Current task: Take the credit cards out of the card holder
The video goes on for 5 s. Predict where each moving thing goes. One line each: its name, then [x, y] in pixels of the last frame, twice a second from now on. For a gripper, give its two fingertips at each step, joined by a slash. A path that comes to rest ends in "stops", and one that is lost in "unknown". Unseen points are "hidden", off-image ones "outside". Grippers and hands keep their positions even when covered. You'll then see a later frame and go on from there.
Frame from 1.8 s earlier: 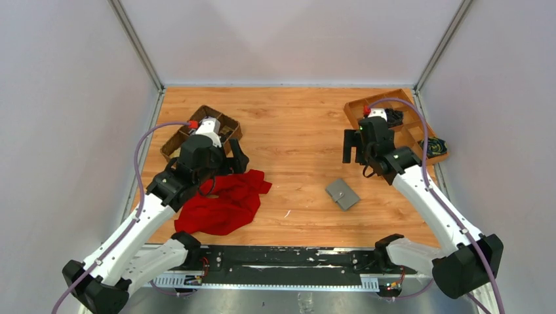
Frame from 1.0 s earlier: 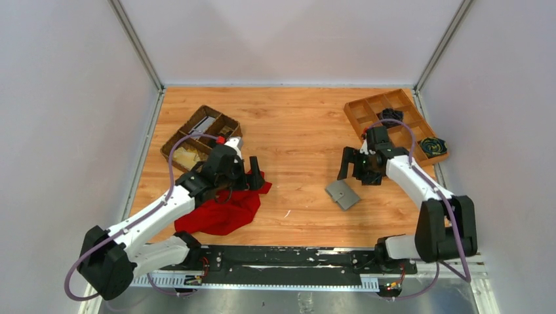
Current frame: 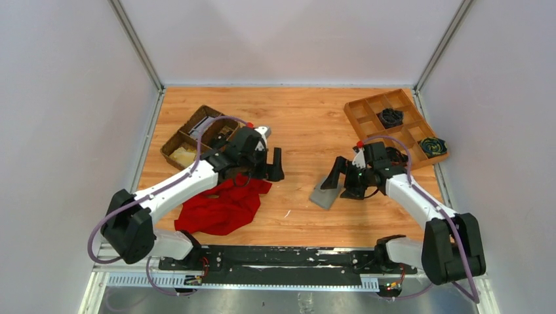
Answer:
grey card holder: [326, 193] [326, 193] [326, 193] [326, 193] [324, 191] [323, 191] [319, 188] [318, 190] [318, 191] [312, 191] [307, 192]
robot's left gripper: [262, 173]/[284, 176] [290, 172]/[311, 181] [312, 181]/[327, 190] [318, 184]/[329, 191] [321, 185]/[325, 187] [320, 182]/[320, 182] [303, 177]/[303, 177] [315, 174]/[315, 174] [301, 180]/[301, 180] [279, 187]/[279, 187] [269, 191]/[273, 192]
robot's right gripper: [321, 187]/[339, 195] [331, 194]/[343, 203] [339, 190]/[349, 201] [340, 190]/[349, 202] [340, 190]/[349, 202] [337, 188]/[348, 201] [336, 187]/[351, 196] [327, 183]/[344, 191] [326, 187]/[336, 191] [319, 186]/[327, 190] [308, 188]/[315, 191]

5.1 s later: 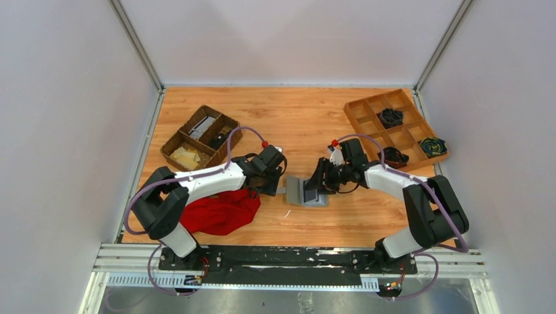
robot's left gripper: [265, 190]/[274, 192] [258, 178]/[271, 180] [268, 173]/[281, 174] [267, 167]/[280, 168] [288, 176]/[294, 176] [295, 180]/[300, 180] [290, 190]/[295, 190] [288, 191]/[294, 191] [287, 190]/[293, 190] [272, 173]/[280, 172] [273, 175]/[280, 175]
robot's right gripper: [304, 189]/[310, 192] [292, 186]/[299, 189] [294, 186]/[300, 188] [289, 192]/[295, 194] [305, 177]/[313, 178] [317, 187]/[325, 190] [314, 190]/[320, 194] [311, 191]/[318, 194] [306, 188]/[311, 191] [285, 185]/[290, 188] [284, 183]/[290, 184]

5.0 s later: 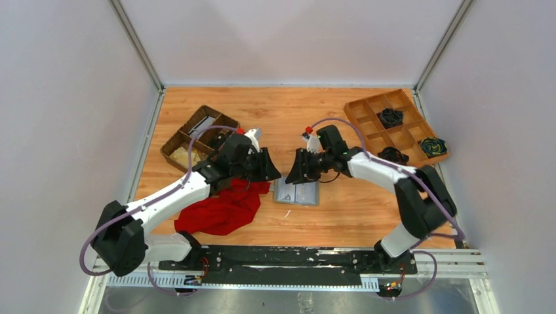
robot's left gripper: [274, 176]/[281, 175] [286, 183]/[292, 182] [286, 188]/[291, 188] [294, 184]/[303, 184] [288, 189]/[296, 188] [288, 191]/[295, 189] [288, 191]/[295, 189] [292, 191]/[297, 189] [293, 192]/[294, 191] stops
robot's right gripper: [285, 182]/[292, 183] [305, 191]/[311, 193] [306, 192]/[309, 193] [307, 189]/[310, 190] [304, 187]/[307, 188] [301, 188]/[303, 189] stops

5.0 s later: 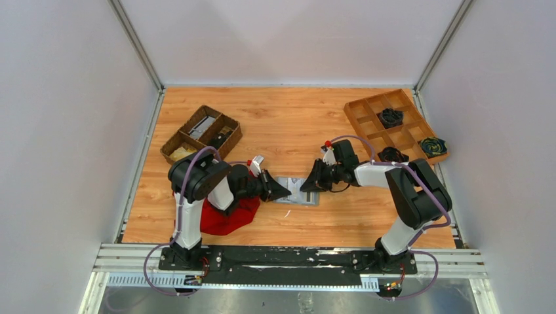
white credit card: [296, 191] [290, 189] [283, 185] [273, 163] [241, 125] [221, 117] [207, 120] [201, 119] [202, 123] [202, 126] hidden
robot's left gripper: [291, 193]/[291, 193] [285, 190]/[285, 190] [279, 191]/[279, 191] [272, 164]/[272, 164] [238, 130]/[238, 130] [214, 115]/[214, 115] [203, 121]/[203, 121] [196, 118]/[196, 118] [198, 123]/[198, 123] [190, 123]/[196, 123] [205, 117]/[214, 119]
robot's right gripper: [301, 189]/[302, 190] [300, 189]/[302, 190] [302, 189]/[304, 190] [308, 186]/[313, 188] [319, 166]/[329, 169] [334, 160]/[344, 163] [336, 154]/[347, 158] [336, 155]/[347, 158] [336, 155]/[346, 159] [336, 159]/[347, 163] [335, 170]/[345, 174]

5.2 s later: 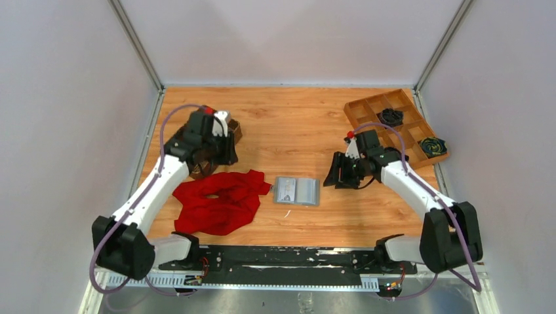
robot's left gripper: [229, 158]/[238, 159] [274, 182]/[281, 182] [280, 181]/[287, 181] [280, 188]/[287, 188] [283, 187]/[290, 186] [271, 176]/[279, 175] [256, 170]/[264, 169] [278, 181]/[284, 180] [278, 189]/[283, 188] stops
robot's right gripper: [324, 184]/[334, 186] [313, 187]/[321, 190] [307, 187]/[314, 190] [307, 184]/[314, 187] [303, 188]/[309, 191] [294, 187]/[300, 188] [282, 187]/[288, 188] [294, 190]/[298, 191] [294, 189]/[297, 191] [293, 186]/[295, 187] [293, 186]/[294, 186]

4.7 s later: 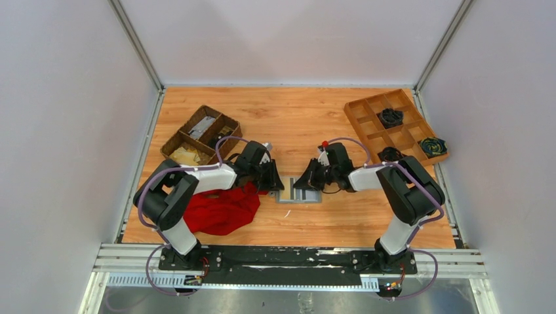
grey card holder: [299, 190] [299, 190] [300, 190] [301, 191] [303, 193] [306, 197] stops
gold credit card: [288, 188] [288, 188] [288, 188] [289, 188] [292, 190] [295, 192] stops
robot's left gripper: [280, 189]/[284, 188] [283, 189]/[283, 189] [283, 188]/[283, 188] [284, 188]/[284, 188] [286, 189]/[286, 189] [289, 191]/[289, 191] [289, 191]/[289, 191] [289, 191]/[289, 191] [289, 191]/[289, 191] [291, 194]/[291, 194] [293, 194]/[293, 194]
robot's right gripper: [293, 186]/[294, 186] [293, 186]/[294, 186] [293, 185]/[295, 187] [295, 187]/[295, 187] [298, 188]/[298, 188] [303, 192]/[303, 192] [302, 193]/[303, 194] [303, 194]/[303, 194] stops

